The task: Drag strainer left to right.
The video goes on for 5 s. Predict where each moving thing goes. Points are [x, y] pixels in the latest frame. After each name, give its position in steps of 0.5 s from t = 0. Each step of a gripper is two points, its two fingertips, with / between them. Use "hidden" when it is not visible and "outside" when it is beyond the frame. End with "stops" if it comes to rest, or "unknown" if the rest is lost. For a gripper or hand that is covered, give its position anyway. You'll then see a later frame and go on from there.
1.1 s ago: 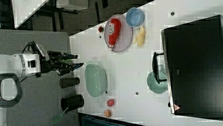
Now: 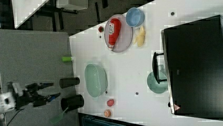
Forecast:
green oval strainer: [96, 80] [96, 80] [96, 80] [96, 80] [97, 80] [98, 80] [103, 80] [110, 78] [118, 77] [122, 77] [127, 77]
black robot gripper: [54, 84]/[61, 94] [69, 83]/[74, 93] [84, 82]/[87, 93] [96, 80]/[98, 91] [98, 78]/[100, 90] [101, 76]/[102, 89] [107, 74]/[108, 88] [115, 72]/[116, 87] [122, 70]/[124, 86] [128, 69]/[129, 85] [134, 67]/[135, 84]

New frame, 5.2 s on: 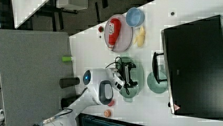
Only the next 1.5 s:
black robot gripper: [136, 67]/[137, 84] [108, 71]/[112, 88] [81, 75]/[86, 93] [65, 77]/[71, 95]

